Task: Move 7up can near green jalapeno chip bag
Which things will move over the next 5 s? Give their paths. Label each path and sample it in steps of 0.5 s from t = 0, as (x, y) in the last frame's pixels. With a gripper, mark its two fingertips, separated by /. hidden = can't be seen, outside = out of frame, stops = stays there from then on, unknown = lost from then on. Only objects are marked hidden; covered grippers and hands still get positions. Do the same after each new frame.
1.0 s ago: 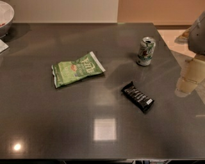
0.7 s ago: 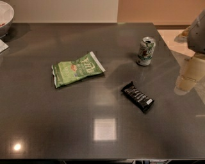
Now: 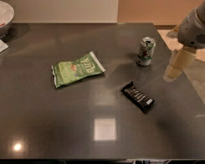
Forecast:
green and white 7up can: (146, 51) (146, 51) (146, 51) (146, 51) (146, 51) (146, 51) (146, 50) (138, 49) (130, 49) (121, 51) (116, 53)
robot gripper: (167, 79)/(168, 36) (161, 70)/(165, 31) (156, 63)/(162, 29) (152, 60)/(160, 29) (148, 57)/(158, 30) (145, 56)/(151, 37) (143, 53)/(147, 42) (136, 52)/(140, 42) (128, 52)/(132, 41) (121, 54)/(123, 43) (116, 56)/(118, 45)

